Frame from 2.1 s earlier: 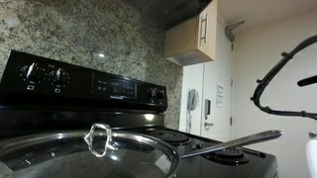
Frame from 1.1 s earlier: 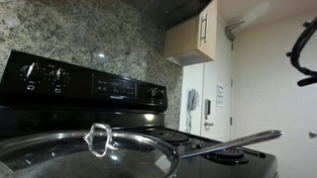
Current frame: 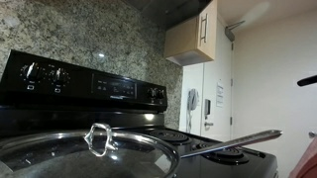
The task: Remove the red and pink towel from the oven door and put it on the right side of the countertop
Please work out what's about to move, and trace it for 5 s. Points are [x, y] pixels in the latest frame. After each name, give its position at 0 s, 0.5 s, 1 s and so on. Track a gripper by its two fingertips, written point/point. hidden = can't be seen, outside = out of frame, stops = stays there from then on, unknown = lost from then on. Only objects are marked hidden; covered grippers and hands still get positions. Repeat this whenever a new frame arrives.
red and pink towel: [308, 165] [306, 158] [304, 151] [303, 143] [303, 143] [303, 143] [300, 140] [284, 114] [256, 92] [198, 82] [212, 107]
gripper: outside outside outside outside outside outside outside [282, 54]/[283, 54] [234, 37]/[234, 37] [217, 39]/[216, 39] [209, 59]/[209, 59]

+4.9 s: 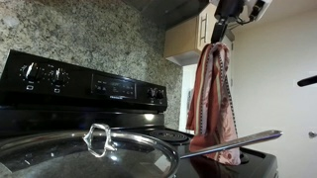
red and pink towel: [213, 105] [205, 125] [204, 129] [194, 104] [174, 73] [178, 72] [199, 73] [212, 78] [218, 85] [225, 90] [226, 96]
gripper: [210, 55]/[210, 55] [207, 82]/[207, 82] [206, 92]/[206, 92] [192, 46]/[192, 46] [185, 25]/[185, 25] [190, 31]/[189, 31] [207, 37]/[207, 36] [218, 46]/[217, 46] [224, 57]/[224, 56] [232, 62]/[231, 61] [231, 67]/[231, 67]

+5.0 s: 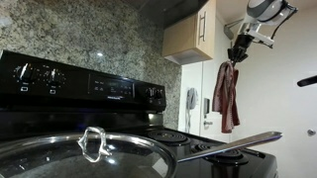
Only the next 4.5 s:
red and pink towel: [226, 96] [220, 105] [222, 112] [222, 118] [221, 124] [218, 128] [218, 131] [216, 133] stops
gripper: [231, 67]/[231, 67] [226, 79]/[225, 78] [227, 88]/[226, 88] [227, 96]/[227, 96] [228, 109]/[227, 109] [229, 119]/[228, 119] [231, 128]/[229, 128] [230, 124]/[221, 124] [219, 96]/[209, 95] [213, 91]/[204, 91]

